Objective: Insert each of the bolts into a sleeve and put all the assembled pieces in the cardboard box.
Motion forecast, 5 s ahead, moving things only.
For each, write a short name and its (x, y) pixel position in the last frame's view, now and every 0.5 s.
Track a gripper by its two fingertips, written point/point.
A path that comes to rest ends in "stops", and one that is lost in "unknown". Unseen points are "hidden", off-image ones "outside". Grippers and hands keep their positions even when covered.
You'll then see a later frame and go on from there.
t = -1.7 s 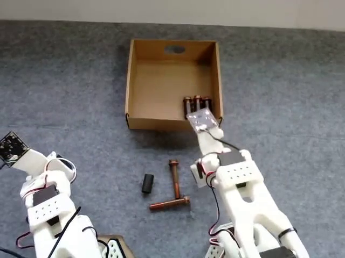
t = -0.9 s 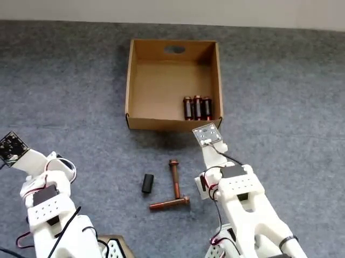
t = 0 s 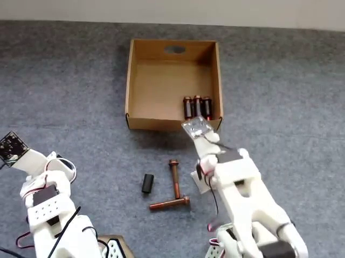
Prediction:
black sleeve: hidden hidden (210, 181) (214, 173) (224, 161) (236, 160) (243, 160) stops
left gripper: (52, 171)/(58, 166) (52, 171)/(58, 166) (52, 171)/(58, 166) (64, 169)/(72, 166) (92, 164)/(101, 165) (114, 159)/(122, 161) (138, 163)/(147, 165) (158, 172)/(169, 173) (163, 172)/(177, 172) (165, 173)/(180, 173) (168, 174)/(182, 174)
right gripper: (203, 184)/(217, 179) (202, 182)/(215, 177) (203, 180)/(214, 176) (208, 172)/(218, 169) (216, 159)/(229, 158) (229, 157)/(242, 158) (237, 156)/(250, 159) stops

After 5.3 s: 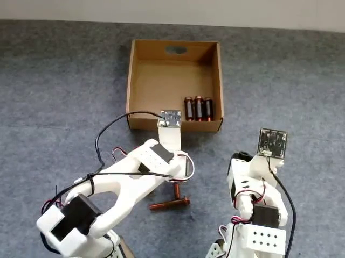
copper bolt: (175, 179) (173, 179) (147, 162) (125, 173) (113, 178) (114, 175) (107, 134) (117, 100) (148, 94) (166, 98) (183, 101)
black sleeve: (243, 160) (243, 160) (243, 160) (243, 160) (243, 160) (243, 160) (220, 144) (188, 126) (183, 123) (188, 121) (192, 120)
left gripper: (169, 174)/(182, 174) (170, 173)/(177, 174) (143, 155)/(150, 155) (122, 166)/(130, 167) (110, 171)/(117, 172) (111, 168)/(118, 169) (101, 127)/(111, 126) (106, 94)/(119, 92) (135, 88)/(150, 85) (154, 89)/(168, 88) (173, 91)/(186, 91)
right gripper: (237, 156)/(250, 159) (237, 156)/(250, 159) (237, 156)/(250, 159) (237, 156)/(250, 159) (237, 156)/(250, 159) (237, 156)/(250, 159) (213, 142)/(226, 141) (180, 124)/(194, 120) (175, 121)/(189, 116) (180, 120)/(193, 115) (185, 119)/(198, 114)

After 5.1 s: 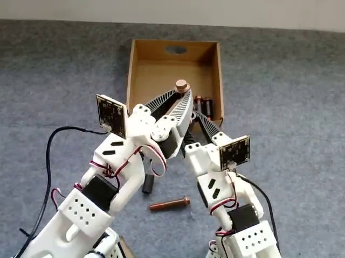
copper bolt: (187, 102) (187, 99) (187, 104) (185, 113) (182, 123) (185, 131) (186, 137) (185, 127) (182, 106) (179, 91) (177, 100)
black sleeve: (193, 120) (193, 120) (192, 121) (188, 122) (184, 124) (186, 126) (186, 132) (185, 122) (183, 101) hidden hidden
left gripper: (177, 91)/(190, 91) (178, 87)/(191, 87) (179, 93)/(192, 94) (177, 103)/(190, 104) (173, 109)/(188, 112) (153, 117)/(170, 120) (98, 139)/(111, 138) (80, 152)/(91, 151) (85, 159)/(96, 160) stops
right gripper: (186, 119)/(198, 114) (186, 119)/(198, 114) (185, 120)/(197, 116) (181, 122)/(194, 117) (177, 123)/(190, 118) (178, 126)/(192, 121) (178, 131)/(192, 127) (177, 120)/(191, 117) (176, 100)/(189, 98) (174, 87)/(185, 87) (173, 97)/(183, 97)

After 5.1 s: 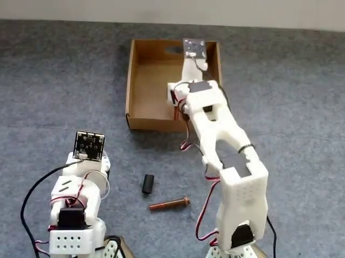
copper bolt: (177, 103) (175, 105) (177, 107) (178, 108) (179, 108) stops
black sleeve: (148, 184) (148, 184) (148, 184) (148, 184) (148, 184) (148, 184) hidden hidden hidden hidden (228, 178)
left gripper: (86, 161)/(97, 162) (86, 161)/(97, 162) (86, 161)/(97, 162) (80, 160)/(91, 160) (69, 159)/(80, 157) (59, 158)/(69, 155) (53, 158)/(63, 154) (50, 159)/(61, 154) (48, 159)/(58, 154) (50, 158)/(61, 153) (52, 157)/(63, 153)
right gripper: (172, 99)/(182, 99) (171, 103)/(181, 103) (169, 105)/(182, 105) (164, 118)/(177, 117) (156, 139)/(168, 136) (148, 161)/(159, 156) (144, 173)/(155, 168) (144, 179)/(154, 175) (149, 182)/(158, 178) (190, 176)/(200, 175) (223, 174)/(233, 175)

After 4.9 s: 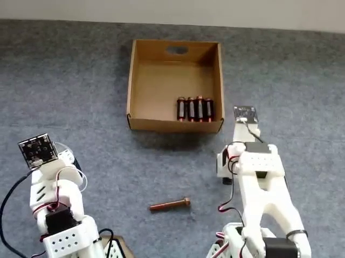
black sleeve: (227, 176) (229, 186) (231, 184) (234, 169) (238, 155) (237, 154) (237, 154) (256, 155) (268, 157) stops
left gripper: (52, 157)/(63, 153) (52, 157)/(63, 153) (52, 157)/(63, 153) (64, 154)/(75, 152) (75, 150)/(87, 151) (82, 150)/(93, 153) (112, 164)/(121, 170) (141, 186)/(147, 195) (158, 195)/(162, 205) (164, 192)/(168, 203) (170, 196)/(173, 208)
right gripper: (223, 172)/(233, 173) (224, 184)/(234, 184) (226, 185)/(236, 185) (229, 170)/(240, 171) (231, 156)/(243, 157) (231, 155)/(243, 156) (231, 155)/(243, 156) (249, 155)/(261, 159) (262, 156)/(273, 161) stops

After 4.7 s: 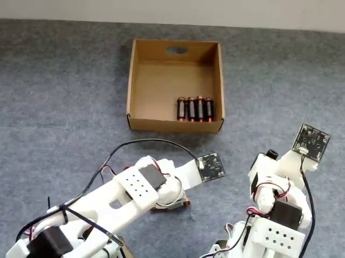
copper bolt: (170, 204) hidden hidden hidden hidden hidden hidden hidden hidden (93, 109) (131, 86)
black sleeve: (270, 157) (270, 157) (270, 157) (270, 157) (270, 157) (270, 157) (269, 157) (256, 151) (223, 135) (190, 119) (183, 114)
left gripper: (165, 190)/(169, 202) (174, 200)/(176, 212) (172, 195)/(176, 206) (173, 196)/(177, 208) (169, 194)/(173, 204) (157, 184)/(162, 192) (146, 175)/(152, 181) (131, 159)/(138, 163) (110, 132)/(120, 135) (89, 106)/(102, 106) (118, 81)/(134, 78)
right gripper: (264, 156)/(275, 162) (264, 156)/(275, 162) (264, 156)/(275, 162) (264, 156)/(275, 162) (263, 156)/(275, 162) (263, 156)/(274, 162) (263, 156)/(274, 161) (249, 150)/(261, 154) (215, 134)/(229, 135) (182, 119)/(197, 116) (174, 113)/(190, 110)

